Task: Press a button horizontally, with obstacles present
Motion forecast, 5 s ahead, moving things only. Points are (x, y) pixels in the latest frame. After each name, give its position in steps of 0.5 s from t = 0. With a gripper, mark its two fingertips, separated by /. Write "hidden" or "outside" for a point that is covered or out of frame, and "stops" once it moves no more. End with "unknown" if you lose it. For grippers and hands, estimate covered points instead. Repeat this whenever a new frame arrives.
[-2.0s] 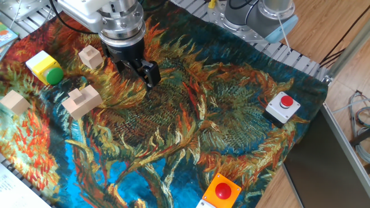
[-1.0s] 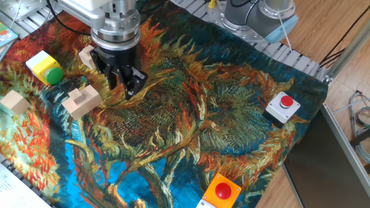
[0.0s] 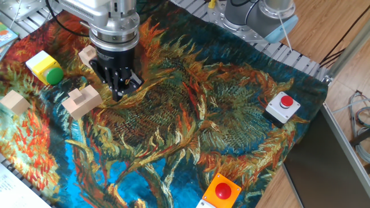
gripper: (120, 97)/(119, 97) (121, 99)/(121, 98) (132, 86)/(132, 86) (137, 81)/(135, 80) (136, 84)/(134, 83) (136, 83)/(133, 82) (123, 80)/(121, 79) (108, 76)/(105, 75) (95, 68)/(91, 66) (92, 64)/(88, 62) (89, 65)/(88, 65)

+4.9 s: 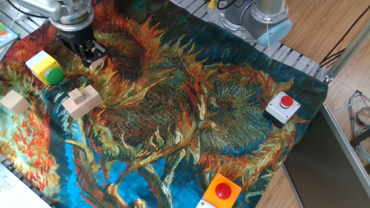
gripper: (90, 65)/(89, 64) (89, 66)/(88, 66) (91, 69)/(90, 69) (75, 65)/(74, 65) (69, 64)/(68, 63) (62, 73)/(61, 73) (60, 77)/(60, 77) (59, 83)/(58, 83) (59, 85)/(58, 85) (59, 82)/(58, 82) (57, 80)/(57, 80)

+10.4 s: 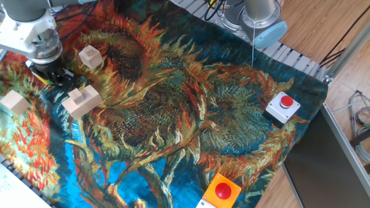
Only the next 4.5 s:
gripper: (61, 87)/(60, 87) (66, 75)/(66, 75) (68, 69)/(67, 69) (80, 65)/(79, 65) (86, 68)/(85, 68) (104, 77)/(103, 77) (111, 80)/(111, 80) (103, 77)/(103, 76) (119, 79)/(118, 78) (129, 79)/(129, 79)

